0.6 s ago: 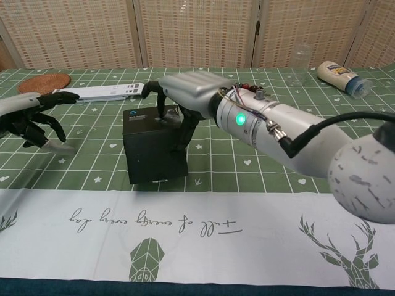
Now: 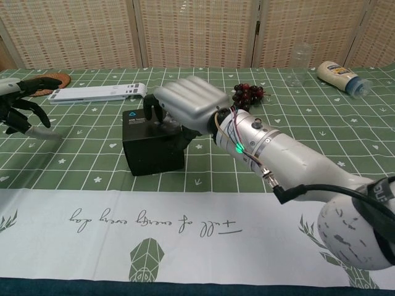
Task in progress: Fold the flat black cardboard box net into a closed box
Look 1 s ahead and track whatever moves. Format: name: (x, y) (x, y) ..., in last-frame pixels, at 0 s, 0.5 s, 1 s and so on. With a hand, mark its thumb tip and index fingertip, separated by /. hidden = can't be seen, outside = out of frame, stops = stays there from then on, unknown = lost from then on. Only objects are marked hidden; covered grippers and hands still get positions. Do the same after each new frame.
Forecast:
left hand: (62, 137)/(49, 126) (59, 134)/(47, 123) (43, 129)/(38, 101)
right hand: (170, 147)/(160, 121) (168, 143)/(162, 120) (199, 113)/(216, 94)

